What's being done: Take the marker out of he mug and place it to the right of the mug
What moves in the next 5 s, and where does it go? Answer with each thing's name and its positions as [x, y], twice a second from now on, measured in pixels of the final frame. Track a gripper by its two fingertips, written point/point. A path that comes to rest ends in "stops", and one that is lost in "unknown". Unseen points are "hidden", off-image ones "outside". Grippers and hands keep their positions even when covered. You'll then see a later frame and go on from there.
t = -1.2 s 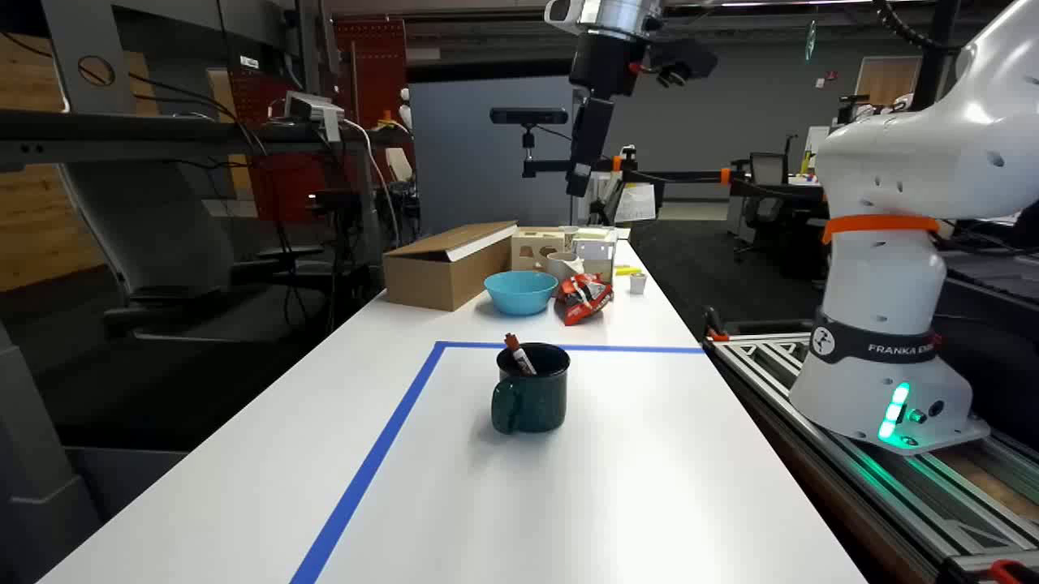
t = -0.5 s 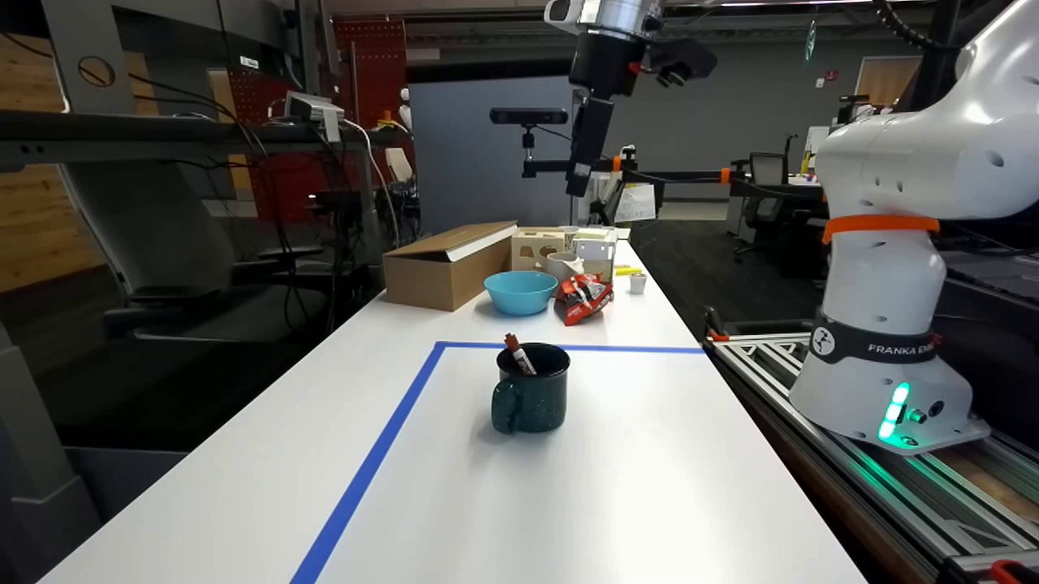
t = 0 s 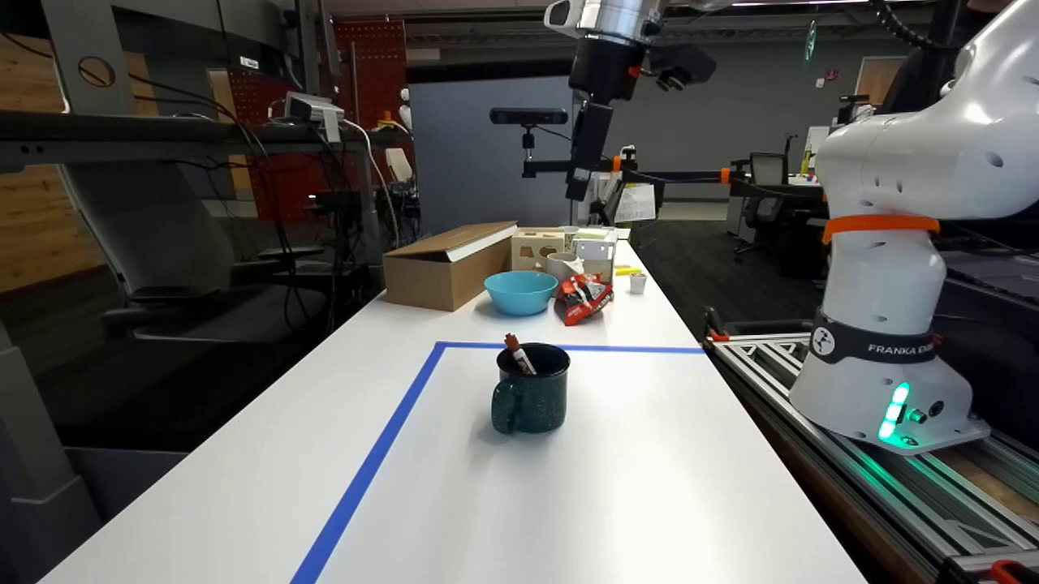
gripper: [571, 184]/[573, 199] [550, 199]/[530, 217] [559, 234]/[521, 256] [570, 290]/[530, 316] [574, 301]/[533, 327] [568, 298]/[522, 319] [550, 312]/[506, 329] [540, 324]/[508, 337] [522, 333]/[513, 337] [522, 334]/[500, 342] [517, 344]/[502, 350]

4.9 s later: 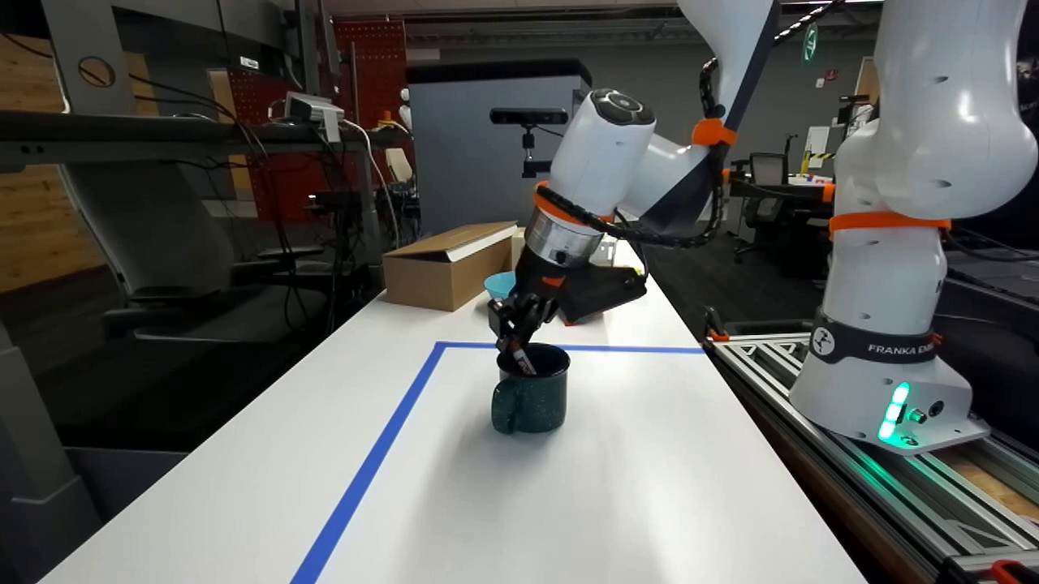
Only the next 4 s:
white marker with red cap: [528, 368] [522, 367] [511, 346] [495, 296] [491, 300] [484, 349] [468, 368] [424, 374] [385, 373]
gripper: [519, 342]/[500, 350] [510, 342]/[501, 346] [500, 312]/[491, 314] [495, 268]/[485, 267] [498, 283]/[487, 282] [492, 338]/[481, 338] [488, 329]/[463, 331] [505, 279]/[457, 286] [546, 249]/[501, 259]

